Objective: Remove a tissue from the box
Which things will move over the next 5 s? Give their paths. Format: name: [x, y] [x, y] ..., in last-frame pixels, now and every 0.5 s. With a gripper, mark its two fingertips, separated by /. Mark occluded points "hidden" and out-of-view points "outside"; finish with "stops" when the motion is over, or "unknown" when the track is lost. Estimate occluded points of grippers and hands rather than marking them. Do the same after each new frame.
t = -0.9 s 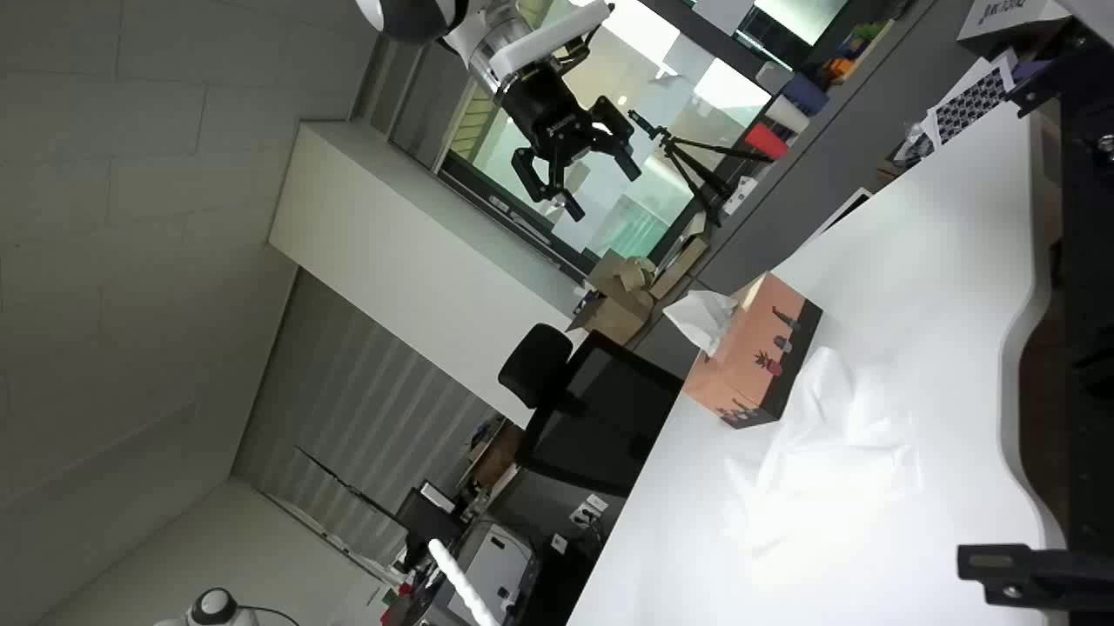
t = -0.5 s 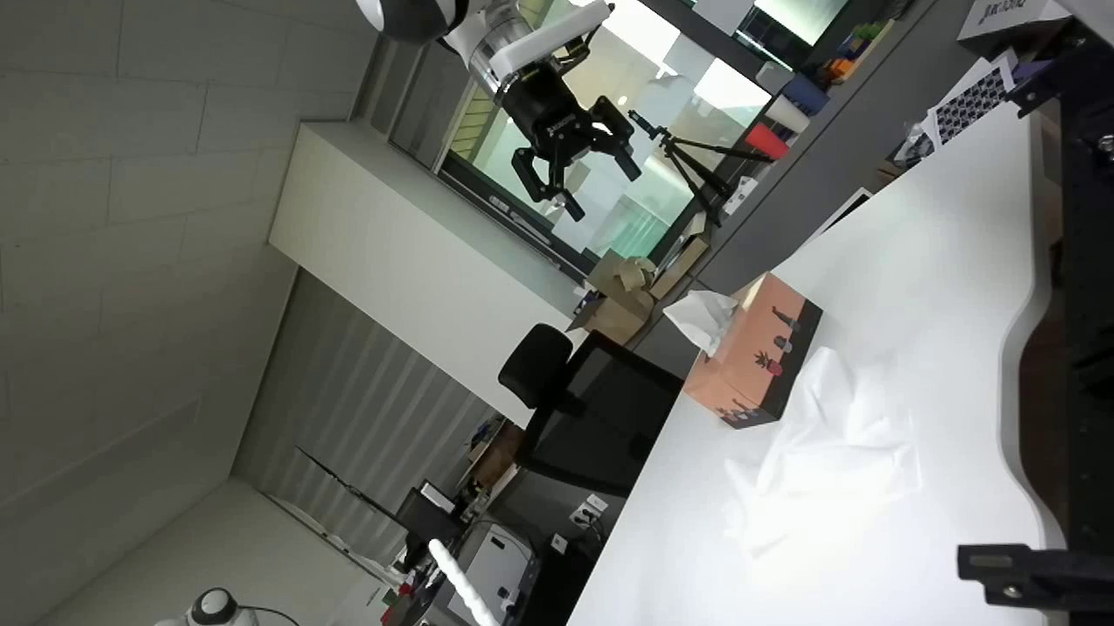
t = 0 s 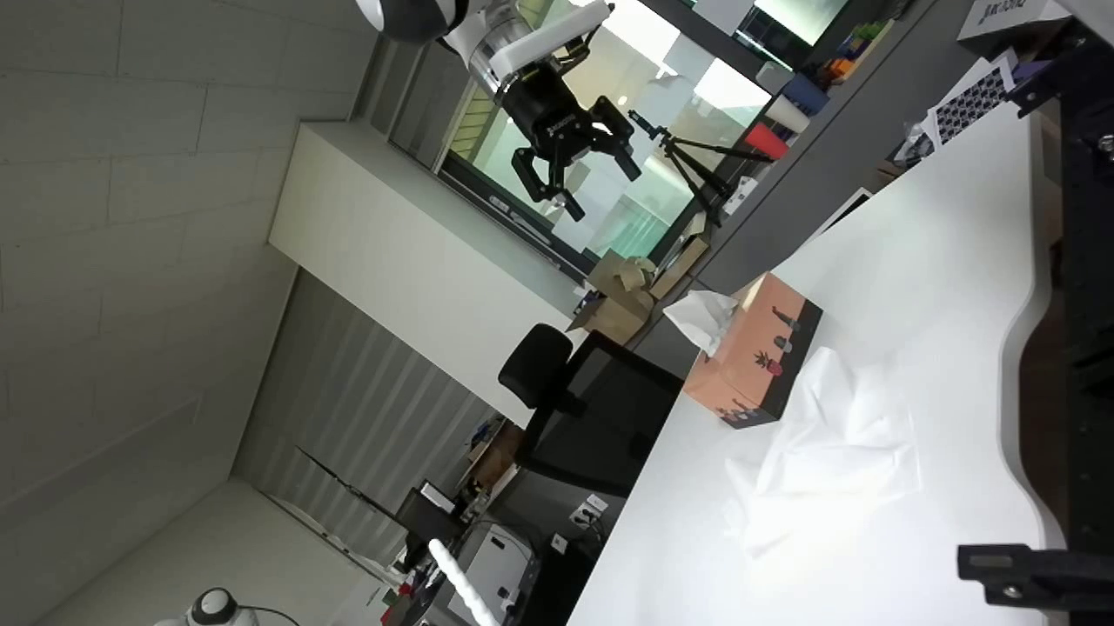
white tissue: [703, 320] [703, 320] [703, 320] [703, 320] [703, 320] [703, 320] [703, 320] [706, 323] [691, 318] [655, 355] [640, 398]
black robot gripper: [580, 217]/[635, 177] [580, 217]/[635, 177] [585, 223]/[639, 182] [612, 241]/[660, 199] [648, 268]/[688, 231] [677, 297]/[710, 269] [700, 322]/[722, 311] [696, 329]/[701, 324] [642, 308]/[648, 304] [607, 329]/[612, 325] [595, 357]/[601, 352]

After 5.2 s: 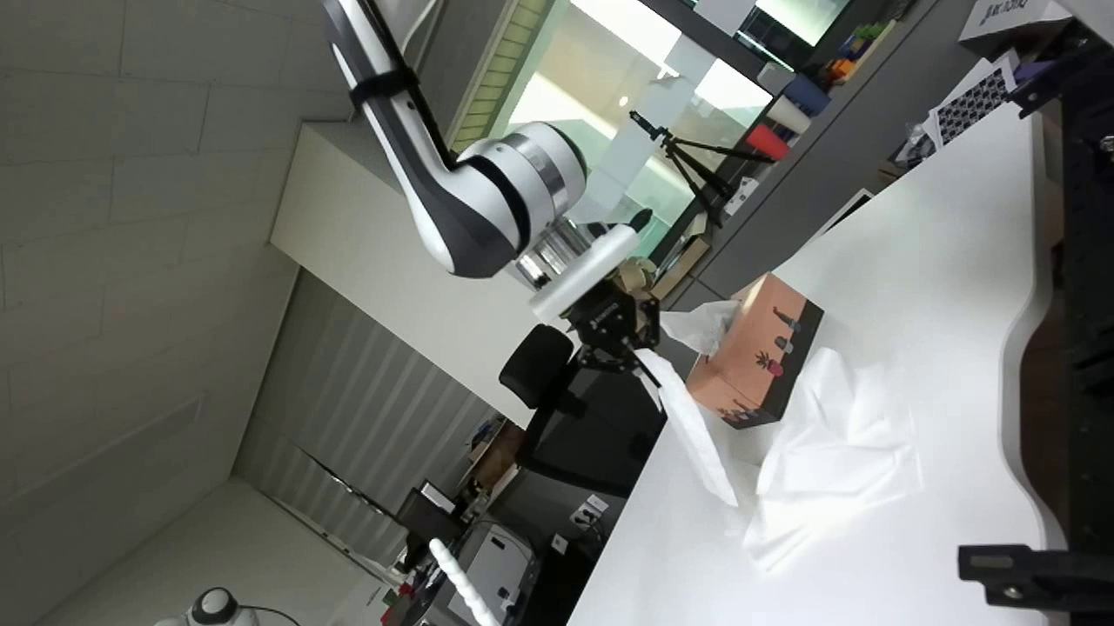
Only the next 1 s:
white tissue: [689, 428] [785, 452] [792, 452]
black robot gripper: [653, 386]/[658, 381] [772, 425]/[781, 416] [762, 454]/[792, 400]

